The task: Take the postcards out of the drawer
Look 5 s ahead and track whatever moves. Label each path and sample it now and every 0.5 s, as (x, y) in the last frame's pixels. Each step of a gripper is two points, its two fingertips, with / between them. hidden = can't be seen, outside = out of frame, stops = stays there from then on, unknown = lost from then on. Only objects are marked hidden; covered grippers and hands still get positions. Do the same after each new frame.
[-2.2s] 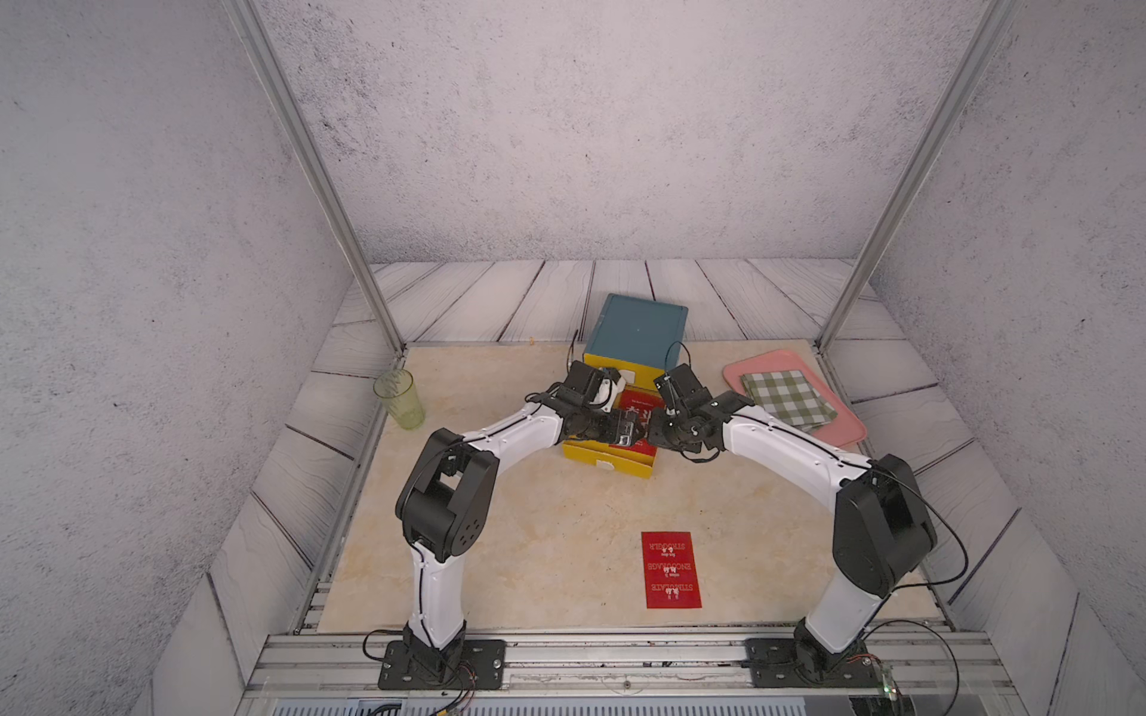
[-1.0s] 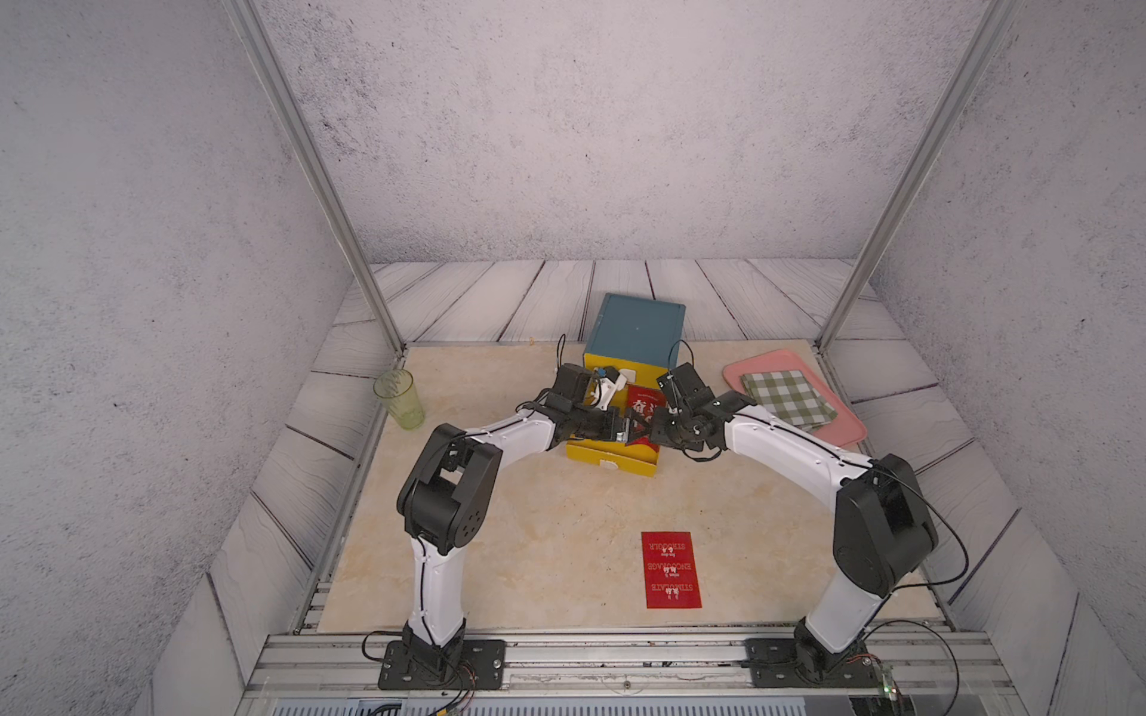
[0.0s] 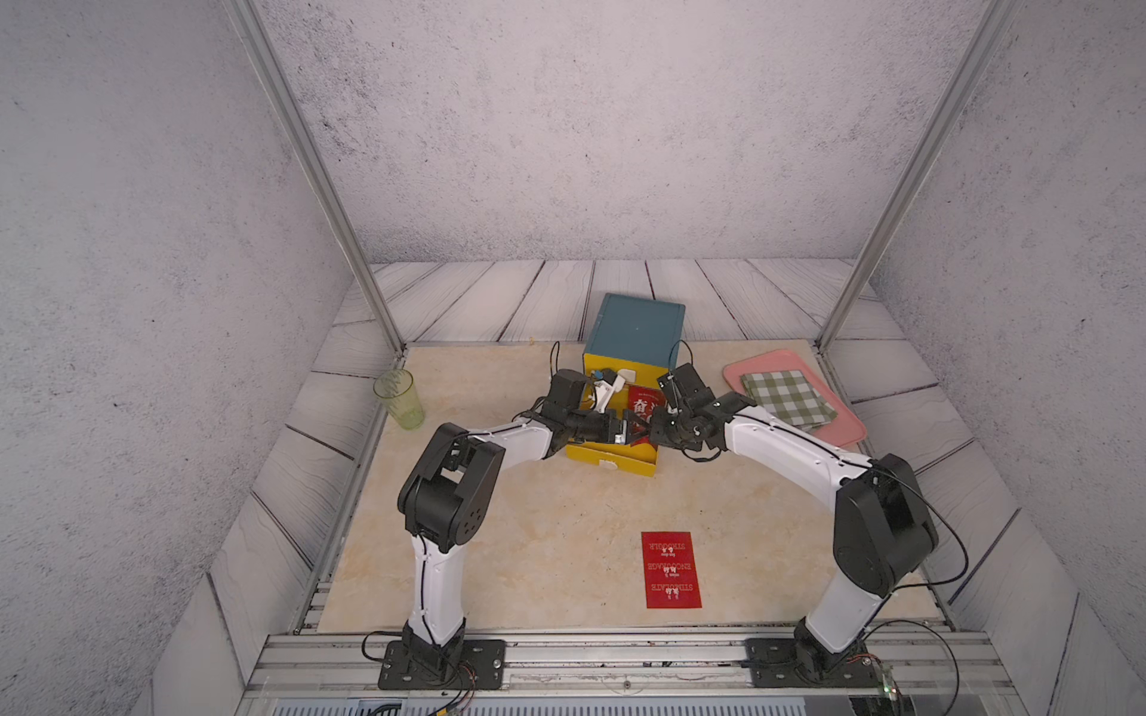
robot's right gripper: (655, 435)/(659, 436) (647, 437)/(661, 440) (646, 444)/(663, 447) (644, 448)/(662, 452) (640, 455)/(662, 458) (643, 451)/(665, 454) (647, 447)/(668, 450) (650, 436)/(668, 439) stops

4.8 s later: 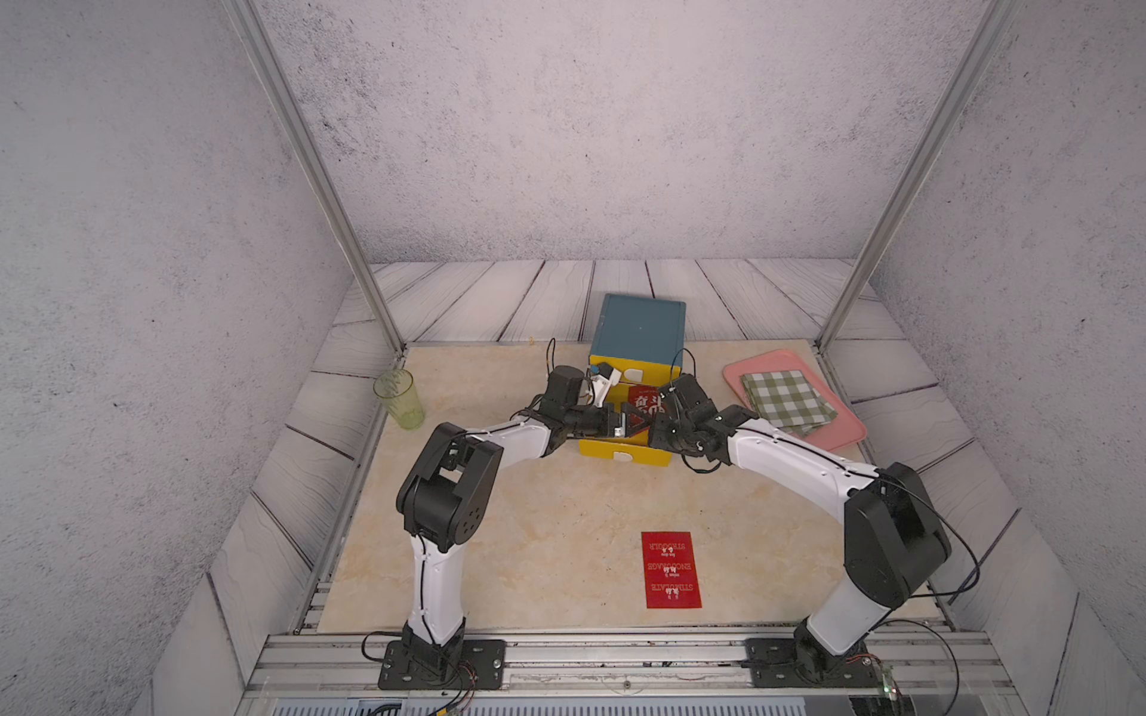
red postcard with large white characters: (645, 412) (645, 410) (645, 412) (649, 413) (651, 413) (647, 409) (641, 406) (626, 420) (608, 471) (626, 477) (634, 480)
robot's left gripper: (630, 422)/(651, 421) (627, 421)/(650, 420) (629, 418)/(651, 416) (639, 413)/(652, 411) (644, 412)/(644, 412) (640, 404)/(640, 404) (634, 399)/(634, 399) (616, 429)/(616, 429) (595, 479)/(595, 479) (617, 486)/(617, 486) (623, 488)/(623, 488)
robot's right gripper: (649, 432)/(674, 438) (650, 424)/(674, 430) (651, 424)/(675, 429) (653, 422)/(677, 428) (663, 414)/(687, 421) (667, 416)/(691, 423) (676, 413)/(700, 421) (683, 416)/(708, 423) (662, 467)/(679, 474) (648, 489)/(656, 496) (641, 492)/(644, 495)

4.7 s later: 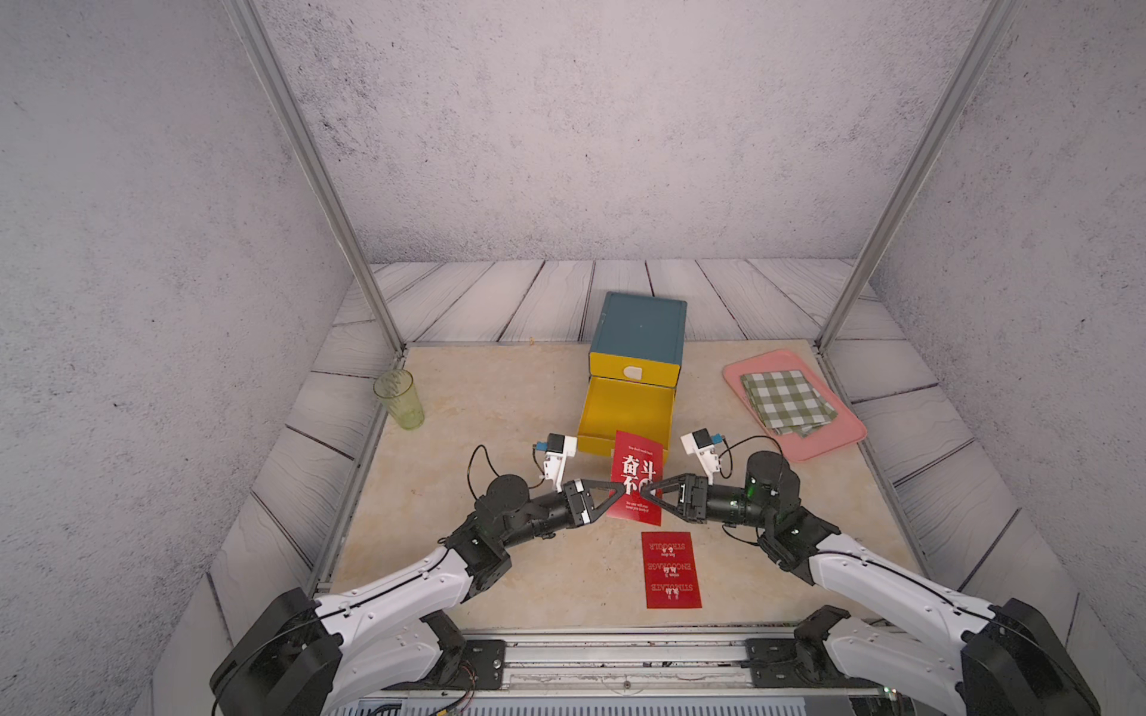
red postcard with large white characters: (636, 478) (632, 482) (622, 494) (615, 518) (608, 547) (607, 560) stops
robot's left gripper: (623, 487)/(623, 487) (618, 491)/(618, 491) (606, 506)/(606, 506) (574, 534)/(585, 527) (548, 544)/(563, 534) (543, 542)/(560, 532) (541, 540)/(558, 530) (540, 535)/(558, 525) (579, 385)/(600, 380) (630, 319)/(647, 316) (638, 322)/(653, 319)
robot's right gripper: (642, 491)/(648, 496) (640, 497)/(642, 498) (632, 510)/(632, 510) (621, 535)/(621, 535) (611, 568)/(612, 568) (615, 572)/(620, 574) (616, 573)/(632, 576) (624, 569)/(644, 572) (643, 489)/(664, 488) (639, 468)/(660, 464) (639, 458)/(656, 455)

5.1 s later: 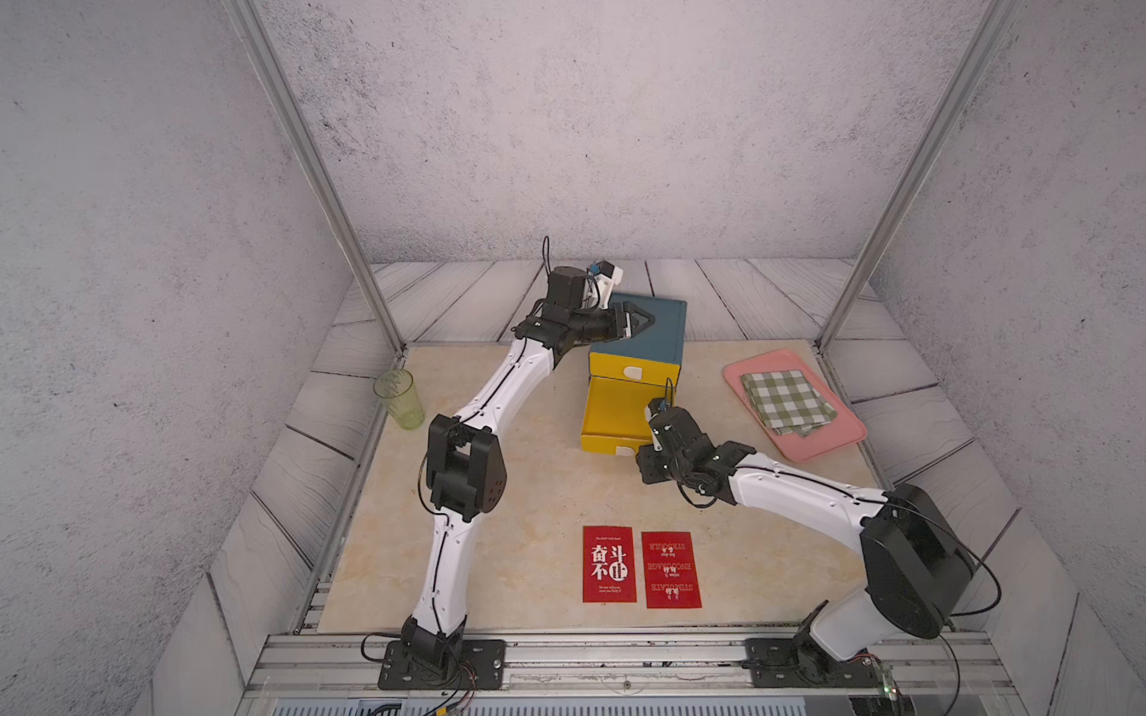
yellow drawer: (627, 417) (628, 405) (631, 390) (632, 379) stops
robot's left gripper: (637, 322)/(653, 319) (637, 333)/(652, 329) (636, 333)/(652, 329) (637, 334)/(653, 331) (638, 334)/(653, 331) (638, 333)/(654, 329) (619, 332)/(638, 323) (611, 406)/(626, 390) (619, 430)/(629, 414) stops
robot's right gripper: (639, 457)/(655, 455) (635, 440)/(651, 438) (637, 421)/(651, 420) (638, 410)/(648, 410) (640, 401)/(648, 400) (637, 408)/(650, 407) (662, 398)/(682, 398) (694, 317)/(710, 322) (666, 317)/(674, 322) (653, 325)/(661, 331) (649, 331)/(656, 336)

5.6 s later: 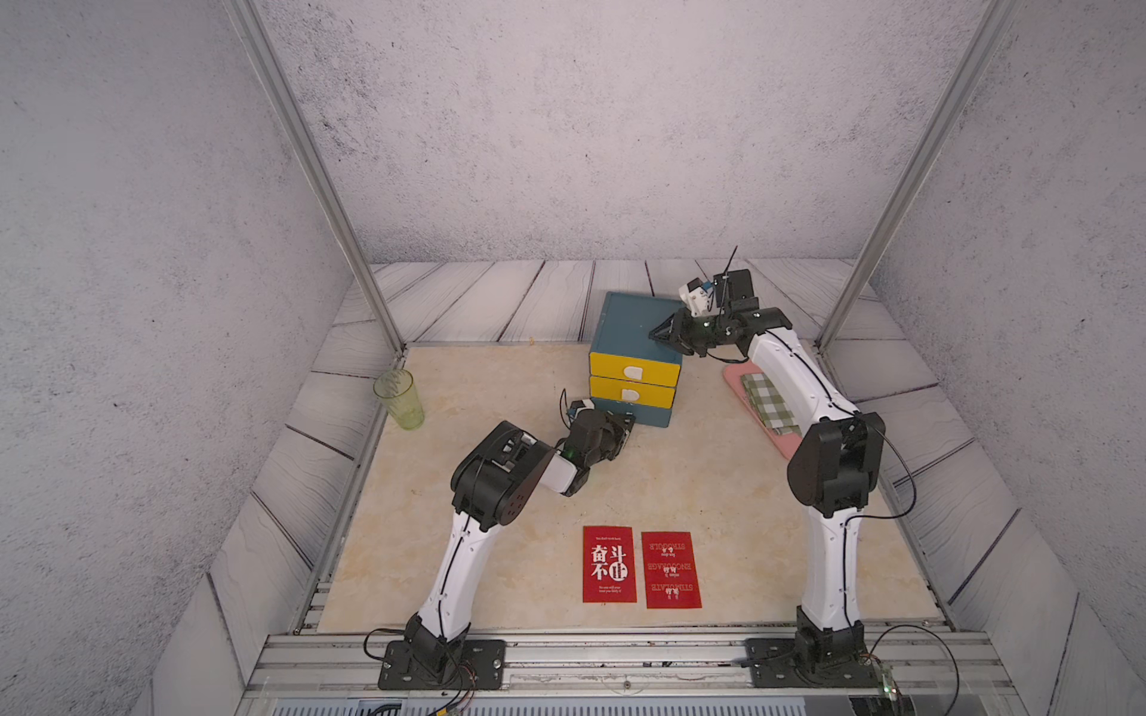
teal drawer: (632, 394) (630, 407) (628, 419) (627, 432) (626, 442) stops
red postcard with thin calligraphy: hidden (614, 403) (613, 411) (612, 424) (610, 435) stops
robot's left gripper: (631, 420)/(633, 417) (632, 425)/(632, 424) (626, 450)/(626, 449) (629, 469)/(630, 468) (623, 481)/(623, 480) (616, 483)/(619, 478) (611, 475)/(623, 457) (551, 428)/(569, 414) (557, 441)/(577, 434) (573, 440)/(590, 436) (578, 440)/(590, 438)
robot's right gripper: (649, 335)/(656, 340) (648, 336)/(655, 340) (647, 336)/(654, 340) (647, 337)/(653, 340) (646, 337)/(652, 341) (646, 337)/(652, 341) (643, 332)/(655, 339) (666, 359)/(685, 365) (632, 436)/(658, 441) (611, 442)/(640, 449) (609, 440)/(639, 449)

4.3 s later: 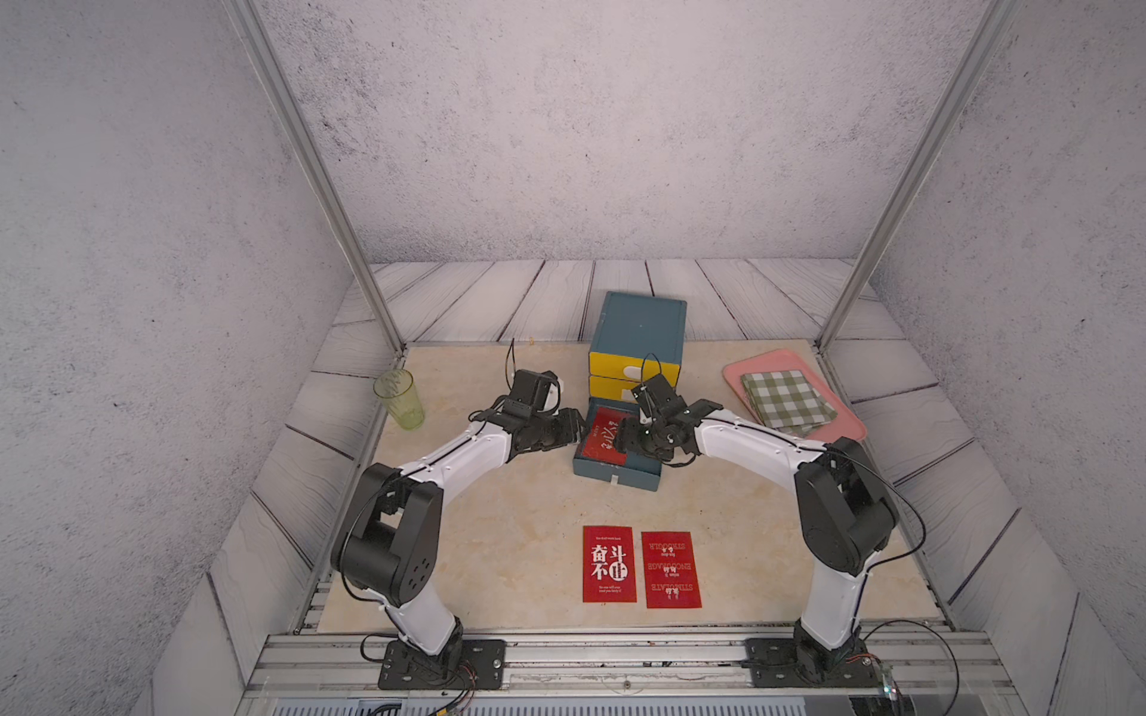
robot's right gripper: (616, 442)/(644, 448) (610, 441)/(640, 449) (607, 442)/(637, 452) (609, 442)/(639, 451) (607, 441)/(636, 450) (601, 437)/(629, 447) (601, 434)/(626, 444) (599, 431)/(623, 441) (600, 432)/(622, 441) (598, 439)/(621, 447) (594, 447)/(618, 453)

